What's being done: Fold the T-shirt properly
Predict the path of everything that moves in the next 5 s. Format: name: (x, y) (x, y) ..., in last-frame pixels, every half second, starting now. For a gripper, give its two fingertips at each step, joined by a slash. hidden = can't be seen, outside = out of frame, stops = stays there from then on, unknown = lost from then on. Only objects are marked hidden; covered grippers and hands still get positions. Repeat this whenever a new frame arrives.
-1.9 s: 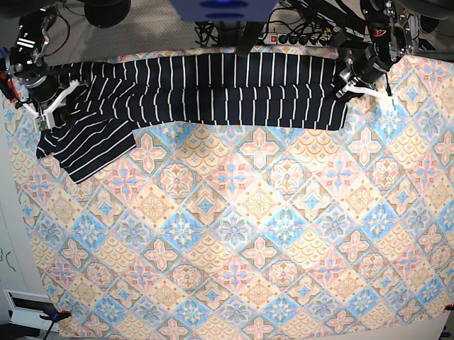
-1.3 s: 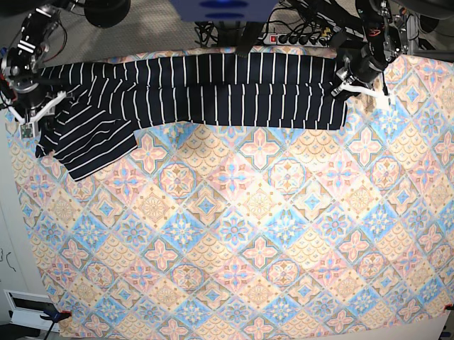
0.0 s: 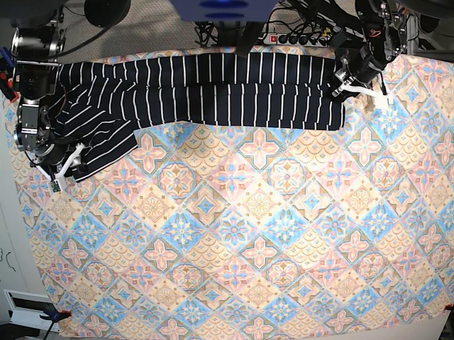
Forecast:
robot's left gripper: (332, 90)/(331, 91) (332, 90)/(331, 90) (332, 91)/(331, 92) (332, 95)/(331, 96) (332, 98)/(332, 99) stops
robot's right gripper: (85, 159)/(72, 162) (82, 152)/(82, 152) (53, 136)/(53, 136) (38, 99)/(38, 99) (35, 81)/(35, 81) (39, 110)/(35, 111) (47, 113)/(33, 118) (55, 124)/(41, 129) (59, 117)/(48, 120) (43, 126)/(42, 127) (28, 92)/(28, 93)

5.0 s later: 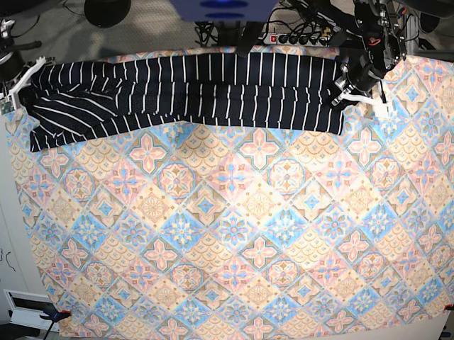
navy striped T-shirt: (187, 95) (187, 95) (187, 95) (187, 95) (188, 94) (190, 93) (191, 93) (191, 93) (191, 93) (195, 98) (200, 104)
robot's left gripper: (332, 99)/(332, 100) (332, 99)/(332, 100) (332, 100)/(332, 100) (333, 99)/(332, 99) (338, 93)/(333, 96) (346, 87)/(340, 91) (359, 87)/(351, 91) (350, 90)/(342, 94) (338, 92)/(335, 93) (329, 108)/(328, 108) (357, 124)/(356, 124)
robot's right gripper: (28, 92)/(28, 93) (53, 86)/(52, 87) (36, 109)/(26, 111) (77, 110)/(68, 113) (100, 95)/(99, 95) (108, 100)/(107, 100) (109, 100)/(108, 101) (109, 100)/(108, 101) (109, 100)/(108, 101) (108, 102)/(107, 102) (119, 106)/(118, 106)

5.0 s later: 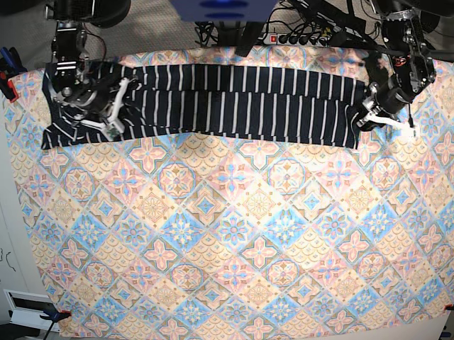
navy striped T-shirt: (200, 104) (192, 104) (185, 104) (179, 104) (175, 103) stops
robot's left gripper: (357, 124)/(356, 124) (339, 133)/(338, 133) (260, 115)/(259, 115) (221, 123)/(220, 123) (211, 119)/(210, 118) (216, 134)/(210, 129) (256, 110)/(250, 105) (214, 102)/(209, 96) (210, 118)/(203, 110) (297, 119)/(289, 116) (313, 105)/(300, 106)
robot's right gripper: (119, 106)/(118, 106) (135, 109)/(134, 110) (114, 114)/(113, 115) (93, 118)/(92, 119) stops

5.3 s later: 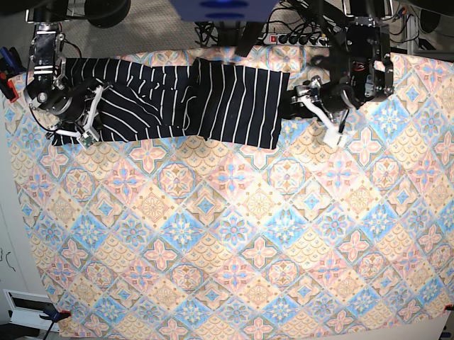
navy striped T-shirt: (171, 103) (167, 103) (161, 103) (187, 110) (207, 115) stops
robot's left gripper: (294, 109)/(281, 108) (285, 105)/(272, 105) (256, 106)/(243, 103) (289, 117)/(285, 118) (305, 116)/(302, 116) stops
robot's right gripper: (94, 119)/(93, 119) (93, 119)/(93, 119) (93, 119)/(93, 119) (84, 118)/(83, 119) (99, 119)/(85, 127) (104, 113)/(90, 120) (106, 116)/(93, 122) (111, 113)/(98, 119) (113, 107)/(101, 112) (120, 108)/(108, 113) (126, 108)/(121, 110)

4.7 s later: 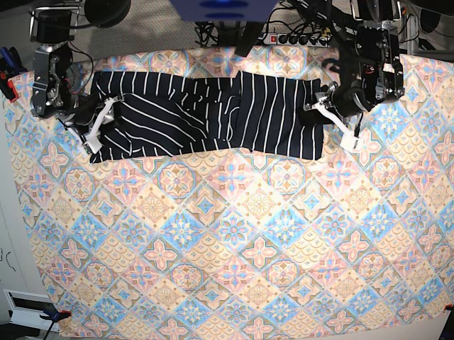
navy striped T-shirt: (208, 115) (208, 116) (198, 124) stops
robot's left gripper: (305, 116)/(301, 116) (305, 117)/(301, 117) (290, 124)/(287, 124) (288, 124)/(284, 124) (288, 124)/(285, 125) (291, 124)/(288, 125) (291, 124)/(288, 124) (291, 124)/(288, 124) (291, 124)/(288, 125) (291, 129)/(288, 129) (291, 129)/(288, 129)
robot's right gripper: (125, 108)/(113, 113) (124, 109)/(123, 110) (105, 148)/(104, 148) (86, 132)/(72, 136) (106, 131)/(90, 138) (116, 118)/(94, 129) (119, 111)/(98, 118) (109, 114)/(89, 120) (107, 117)/(86, 124) (98, 122)/(77, 128) (96, 115)/(75, 120)

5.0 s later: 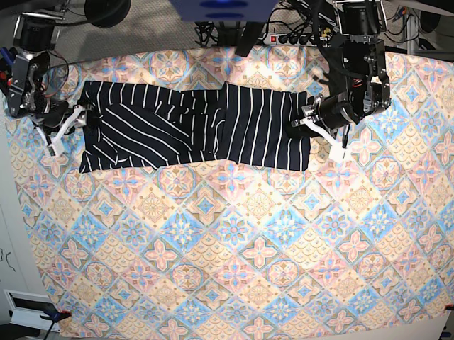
navy striped T-shirt: (196, 127) (196, 127) (196, 127) (195, 130) (195, 144) (210, 146) (224, 145) (235, 141) (234, 136) (230, 132) (229, 132)
robot's left gripper: (291, 129)/(288, 129) (291, 128)/(288, 128) (291, 128)/(287, 129) (290, 129)/(287, 129) (282, 133)/(279, 133) (277, 132)/(274, 132) (277, 131)/(274, 131) (278, 131)/(272, 132) (255, 130)/(248, 130) (266, 135)/(259, 135) (316, 129)/(301, 133)
robot's right gripper: (96, 115)/(75, 120) (104, 119)/(83, 124) (109, 117)/(104, 118) (101, 129)/(100, 129) (99, 158)/(97, 159) (152, 160)/(151, 162) (200, 149)/(199, 151) (243, 138)/(242, 140) (258, 132)/(258, 134) (252, 136)/(251, 138) (248, 133)/(247, 135)

